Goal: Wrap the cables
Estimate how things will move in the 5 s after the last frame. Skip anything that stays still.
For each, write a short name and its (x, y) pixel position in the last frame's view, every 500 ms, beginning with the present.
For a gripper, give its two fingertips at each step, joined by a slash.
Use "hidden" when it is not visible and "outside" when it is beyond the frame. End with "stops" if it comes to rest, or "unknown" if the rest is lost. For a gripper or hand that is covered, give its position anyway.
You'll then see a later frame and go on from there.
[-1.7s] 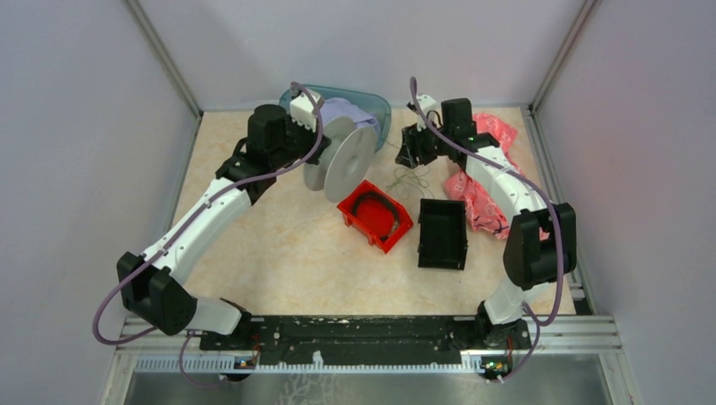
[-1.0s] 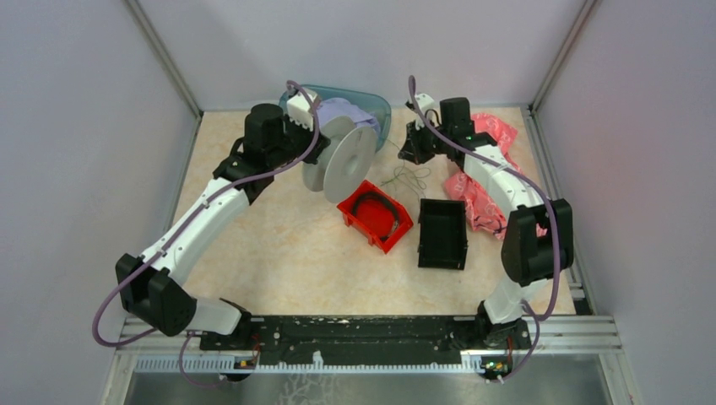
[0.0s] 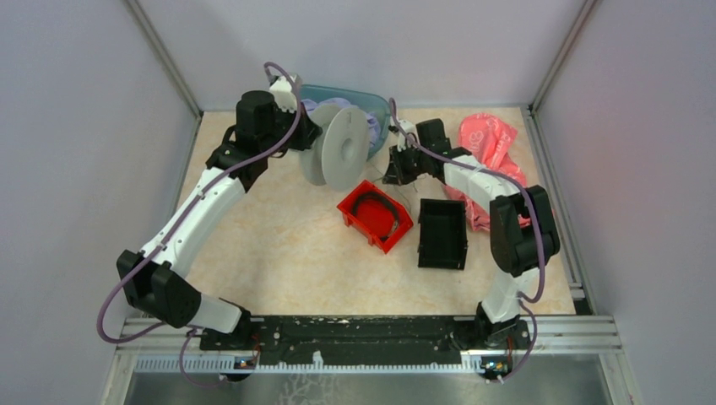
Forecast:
grey spool: (335, 147) (330, 142) (324, 138) (326, 140) (328, 143) (330, 144) (333, 144) (320, 113) (326, 110) (327, 111) (319, 110)
thin green cable: (395, 183) (391, 187) (388, 191) (386, 193) (384, 195) (385, 195) (387, 193) (390, 190) (394, 190) (395, 195) (383, 201)
robot's left gripper: (319, 128)/(319, 128) (307, 123)/(307, 123) (306, 125)/(306, 125) (300, 123)/(300, 123) (308, 127)/(308, 127) (319, 134)/(319, 134) (323, 134)/(323, 134) (306, 99)/(306, 99) (307, 90)/(307, 90) stops
robot's right gripper: (383, 181)/(383, 181) (354, 194)/(354, 194) (340, 197)/(340, 197) (333, 198)/(333, 198) (329, 173)/(329, 172) (346, 140)/(346, 139) (365, 125)/(366, 124) (371, 149)/(379, 144) (371, 167)/(380, 163) (373, 185)/(382, 181) (375, 185)/(377, 184)

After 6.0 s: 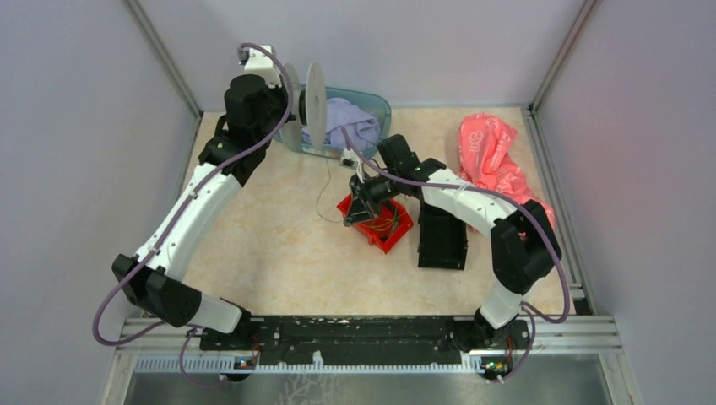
grey spool: (304, 107) (306, 127) (315, 144) (325, 159) (335, 162) (343, 155) (347, 143) (337, 133) (331, 128) (326, 126) (322, 124)
thin green cable: (359, 213) (381, 202) (386, 181) (393, 167) (403, 166) (407, 168) (402, 176) (387, 179) (380, 180) (376, 180) (372, 180)
robot's left gripper: (284, 93)/(284, 93) (289, 114)/(289, 114) (306, 130)/(306, 130) (318, 143)/(318, 143) (329, 149)/(329, 149) (333, 133)/(333, 133) (331, 121)/(331, 121) (316, 113)/(316, 113) (311, 111)/(311, 111) (305, 110)/(305, 110) (302, 109)/(302, 109)
robot's right gripper: (344, 222)/(344, 222) (342, 190)/(342, 190) (362, 141)/(363, 141) (391, 108)/(391, 108) (411, 97)/(411, 97) (411, 116)/(411, 116) (393, 149)/(393, 149) (374, 169)/(375, 168) (372, 172)/(374, 170) (373, 188)/(375, 186) (377, 191)/(384, 186)

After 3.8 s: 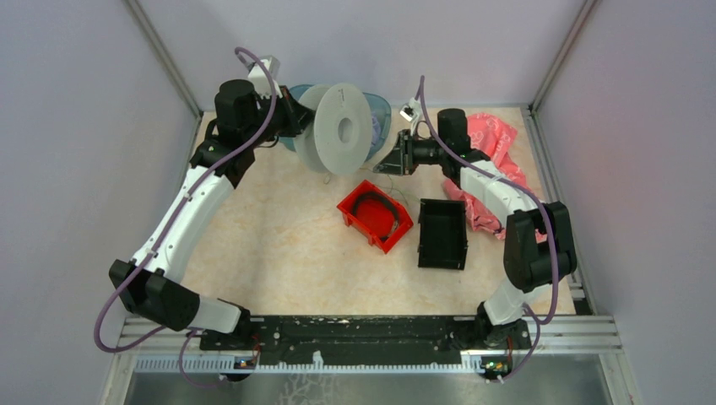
thin green cable: (381, 180) (378, 180) (374, 180) (371, 178) (372, 176) (378, 177) (384, 177) (387, 176) (380, 175) (357, 177) (352, 185)
robot's right gripper: (373, 169)/(374, 168) (372, 175)/(374, 174) (374, 190)/(376, 187) (379, 187)/(389, 179) (387, 180)/(402, 169) (392, 175)/(410, 160) (385, 177)/(396, 158) (398, 166)/(408, 153) (403, 176)/(403, 176) (364, 203)/(364, 203) (334, 192)/(334, 192)

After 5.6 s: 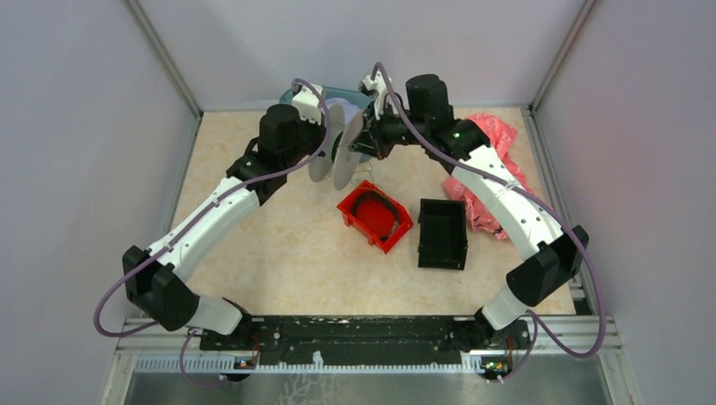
grey spool: (336, 147) (338, 149) (340, 150) (342, 152) (340, 152) (335, 146) (334, 143) (337, 143) (334, 139) (327, 132) (320, 121)
thin green cable: (364, 172) (367, 170) (374, 168) (385, 169) (390, 173) (385, 175) (381, 174) (381, 175) (377, 176) (368, 176) (350, 175)
robot's left gripper: (325, 129)/(325, 129) (329, 131)/(329, 131) (332, 134)/(332, 134) (334, 136)/(334, 136) (329, 136)/(329, 136) (321, 126)/(321, 126) (318, 125)/(318, 125) (322, 125)/(322, 125) (318, 121)/(318, 121) (310, 115)/(310, 115) (299, 106)/(299, 106)
robot's right gripper: (349, 146)/(349, 146) (359, 134)/(359, 134) (369, 128)/(369, 127) (389, 129)/(389, 128) (397, 153)/(399, 151) (393, 160)/(405, 152) (392, 172)/(403, 156) (386, 182)/(392, 169) (385, 181)/(385, 181) (380, 187)/(380, 187) (362, 207)/(362, 207)

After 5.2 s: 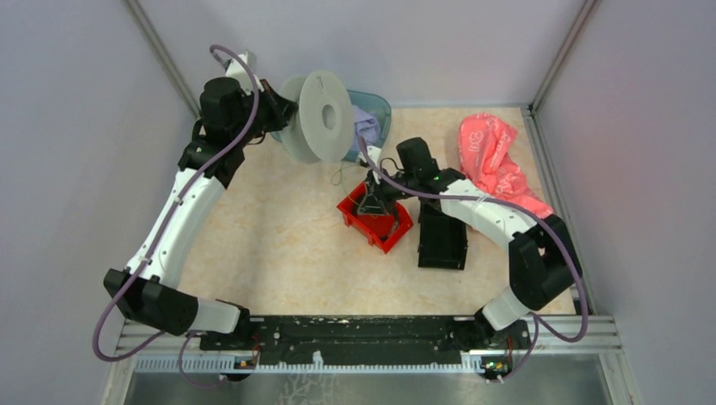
grey spool: (317, 116) (309, 123) (323, 134) (333, 143) (341, 151) (345, 158) (346, 162) (344, 155) (344, 146) stops
thin green cable: (343, 175) (338, 182) (357, 175) (366, 171) (377, 167) (389, 163) (390, 164) (383, 168) (379, 173) stops
robot's left gripper: (295, 104)/(295, 104) (289, 109)/(289, 109) (307, 118)/(307, 118) (321, 124)/(321, 124) (334, 134)/(334, 134) (339, 142)/(339, 142) (336, 144)/(336, 144) (332, 136)/(332, 136) (329, 125)/(329, 125) stops
robot's right gripper: (357, 211)/(357, 211) (342, 205)/(342, 205) (342, 161)/(342, 161) (361, 133)/(362, 133) (379, 126)/(379, 125) (395, 139)/(396, 138) (402, 148)/(405, 146) (402, 154)/(411, 148) (389, 170)/(398, 163) (376, 179)/(384, 168) (364, 184)/(371, 170)

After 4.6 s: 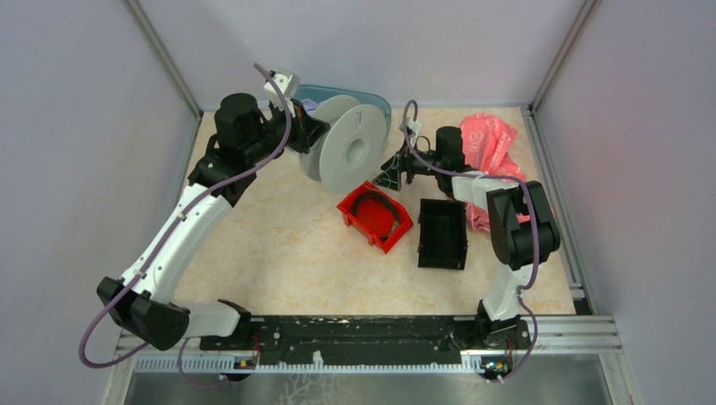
grey spool: (343, 143) (339, 141) (330, 134) (313, 113) (294, 108) (288, 114) (299, 131) (311, 148) (321, 160) (332, 164) (340, 167)
thin green cable: (381, 178) (377, 176) (371, 173) (369, 167) (352, 168) (346, 196) (361, 177) (377, 156) (397, 125) (407, 140) (414, 150)
robot's left gripper: (328, 124)/(328, 124) (324, 123)/(324, 123) (310, 115)/(310, 115) (293, 100)/(293, 100) (272, 97)/(272, 97) (268, 102)/(268, 102) (283, 118)/(283, 118) (297, 131)/(297, 131) (315, 145)/(315, 145) (329, 157)/(329, 157) (329, 137)/(329, 137)
robot's right gripper: (372, 181)/(379, 168) (362, 184)/(367, 173) (368, 176)/(368, 175) (379, 181)/(379, 181) (375, 203)/(375, 203) (361, 213)/(361, 213) (358, 177)/(358, 177) (373, 130)/(373, 130) (393, 97)/(394, 97) (417, 100)/(417, 100) (415, 139)/(415, 139)

